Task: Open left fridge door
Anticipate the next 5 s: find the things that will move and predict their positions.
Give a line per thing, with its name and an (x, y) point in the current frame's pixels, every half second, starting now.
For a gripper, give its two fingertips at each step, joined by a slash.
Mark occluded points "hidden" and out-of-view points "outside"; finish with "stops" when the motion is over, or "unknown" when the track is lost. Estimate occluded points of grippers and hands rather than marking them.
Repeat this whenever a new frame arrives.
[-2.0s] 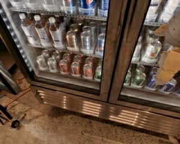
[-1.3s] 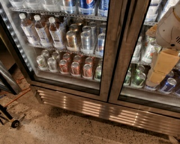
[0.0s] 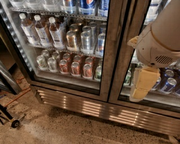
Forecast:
robot gripper: (128, 43)/(134, 100) (141, 50)/(148, 99) (138, 54)/(149, 100) (132, 54)/(144, 101) (120, 55)/(133, 106) (115, 56)/(129, 108) (114, 57)/(131, 109) (116, 57)/(136, 108) (116, 58)/(135, 107) (117, 57)/(132, 108) (121, 57)/(129, 110)

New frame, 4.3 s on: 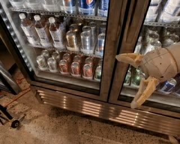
robot gripper: (116, 57)/(133, 107) (119, 57)/(130, 109) (123, 56)/(127, 111) (119, 56)/(129, 111) (114, 56)/(132, 111) (116, 56)/(131, 112) (121, 56)/(127, 114) (121, 52)/(127, 113) (121, 41)/(125, 109) (121, 33)/(123, 108) (119, 35)/(122, 107)

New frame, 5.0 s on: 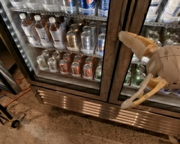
robot gripper: (119, 35)/(122, 107) (119, 41)/(124, 105) (118, 40)/(119, 104) (116, 37)/(114, 101) (114, 32)/(111, 92) (114, 22)/(104, 73) (114, 19)/(102, 67) (124, 23)/(112, 69) (134, 27)/(123, 71) (132, 24)/(121, 67) (128, 19)/(115, 58)

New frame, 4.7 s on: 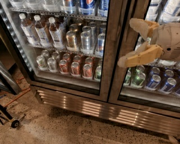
steel-framed glass fridge door: (65, 44) (65, 44) (65, 44) (65, 44) (65, 44) (65, 44) (65, 44) (71, 44) (77, 44) (80, 44) (80, 44)
robot gripper: (130, 22)/(118, 63) (127, 18)/(113, 56) (125, 18)/(110, 53) (123, 20)/(107, 53) (122, 21)/(104, 51) (121, 22)/(102, 49) (120, 23)/(100, 47) (121, 23)/(101, 43) (122, 24)/(102, 39) (121, 25)/(104, 35) (113, 28)/(110, 30)

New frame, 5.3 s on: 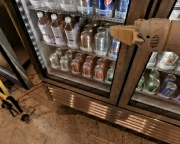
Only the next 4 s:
steel-framed glass fridge door: (80, 44) (76, 44) (71, 43) (41, 48) (40, 48) (39, 49) (39, 49) (38, 50) (37, 50)
robot gripper: (113, 28)/(110, 30) (110, 29)/(107, 31) (106, 29)/(105, 32) (106, 30)/(104, 33) (106, 31)/(104, 34) (105, 38)/(103, 41) (105, 40)/(103, 43) (105, 39)/(102, 44) (107, 38)/(98, 47)

